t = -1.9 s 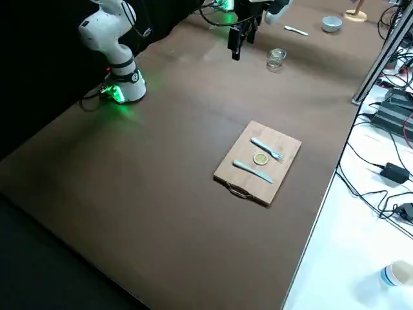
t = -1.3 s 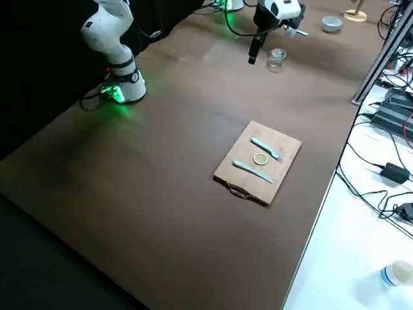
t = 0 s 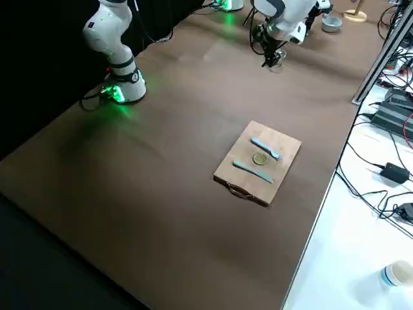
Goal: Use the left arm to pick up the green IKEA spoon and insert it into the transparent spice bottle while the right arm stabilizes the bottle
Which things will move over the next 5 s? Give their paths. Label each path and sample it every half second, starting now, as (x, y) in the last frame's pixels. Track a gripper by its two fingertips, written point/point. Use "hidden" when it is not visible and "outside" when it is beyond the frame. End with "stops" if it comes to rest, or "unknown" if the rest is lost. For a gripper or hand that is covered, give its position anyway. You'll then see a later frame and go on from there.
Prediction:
pale green spoon: hidden hidden hidden (298, 29) (301, 26) (304, 23) (304, 20) (302, 16) (301, 17) (299, 21) (297, 25)
left gripper: (268, 68)/(274, 53) (267, 66)/(279, 55) (266, 62)/(283, 58) (263, 57)/(284, 60) (264, 57)/(285, 62) (264, 57)/(285, 63) (266, 57)/(285, 63) (269, 57)/(284, 63) stops
right gripper: (305, 34)/(310, 25) (306, 35)/(310, 26) (307, 35)/(310, 27) (309, 34)/(311, 30) (312, 30)/(313, 27) (315, 27)/(316, 24) (314, 24)/(315, 22) (311, 22)/(312, 20) (308, 21)/(310, 19) (305, 20)/(307, 18) (301, 19)/(304, 18)

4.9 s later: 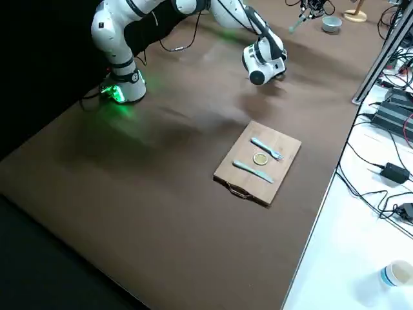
pale green spoon: (297, 24) (294, 29) (290, 34) (286, 37) (283, 37) hidden hidden hidden hidden hidden hidden
right gripper: (302, 19)/(305, 18) (297, 21)/(300, 21) (292, 22)/(296, 23) (287, 24)/(291, 25) (284, 26)/(289, 28) (282, 27)/(290, 32) (280, 28)/(291, 36) (290, 21)/(301, 29) (304, 10)/(315, 16) (318, 0)/(328, 5) outside

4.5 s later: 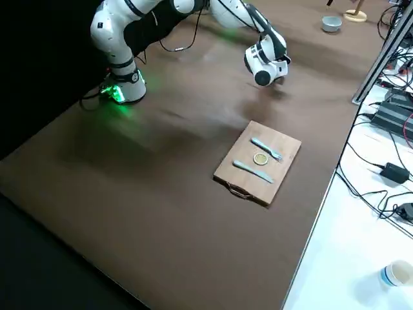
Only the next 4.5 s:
left gripper: (267, 56)/(288, 62) (267, 60)/(288, 67) (274, 68)/(292, 68) (282, 78)/(297, 67) (285, 82)/(297, 68) (288, 85)/(297, 69) (288, 86)/(296, 68) (272, 75)/(281, 57) (255, 63)/(267, 46) (243, 54)/(256, 37)

